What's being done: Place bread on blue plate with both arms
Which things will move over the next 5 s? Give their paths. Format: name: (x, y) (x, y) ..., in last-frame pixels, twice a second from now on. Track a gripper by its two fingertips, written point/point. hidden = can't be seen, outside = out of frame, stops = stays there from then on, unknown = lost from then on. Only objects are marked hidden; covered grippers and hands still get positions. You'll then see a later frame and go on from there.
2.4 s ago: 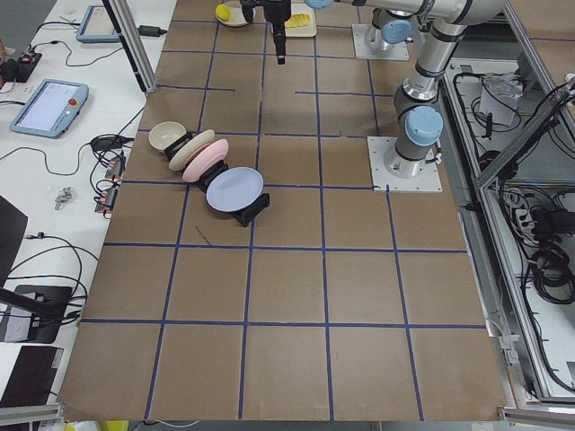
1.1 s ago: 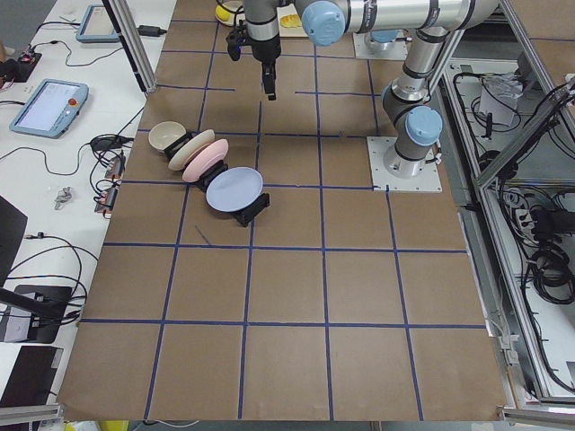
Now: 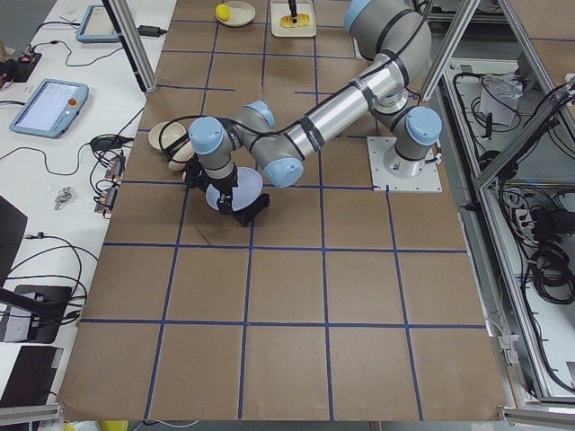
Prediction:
blue plate: (234, 189) (234, 189) (234, 189) (235, 188) (238, 184) (264, 157) (262, 128) (259, 99) (257, 77) (256, 83) (255, 89)
yellow bread: (295, 21) (293, 16) (292, 11) (291, 8) hidden hidden hidden hidden hidden hidden (256, 18)
left gripper: (223, 214)/(228, 207) (221, 216)/(226, 211) (220, 219)/(225, 215) (219, 217)/(223, 214) (222, 209)/(225, 207) (250, 179)/(255, 177) (248, 147)/(253, 146) (245, 116)/(250, 115) (242, 90)/(247, 90) (240, 94)/(244, 94) (240, 94)/(244, 94)
right gripper: (295, 23)/(294, 17) (293, 19)/(292, 13) (290, 15)/(290, 10) (289, 13)/(289, 8) outside outside outside outside outside outside (255, 23)/(254, 17)

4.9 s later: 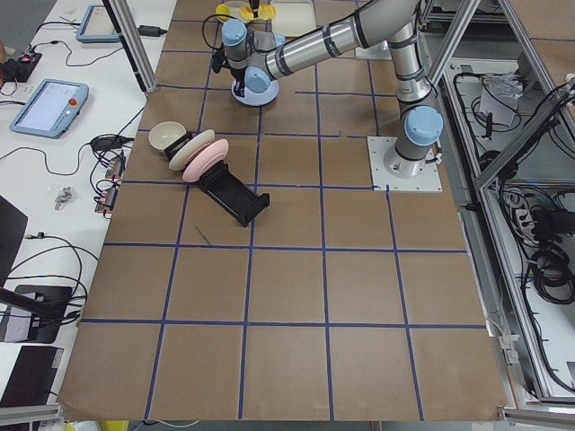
yellow bread: (257, 13) (254, 39) (251, 65) (250, 80) (252, 85) (253, 90) stops
left gripper: (238, 96)/(242, 96) (249, 88)/(250, 85) (260, 79)/(259, 74) (267, 74)/(265, 67) (271, 72)/(268, 65) (274, 70)/(271, 63) (275, 73)/(273, 67) stops
right gripper: (256, 17)/(254, 12) (253, 43)/(251, 38) (250, 69)/(247, 64) (249, 83)/(246, 77) (251, 84)/(247, 78) (252, 85)/(248, 78) (234, 49)/(232, 43) outside outside outside outside

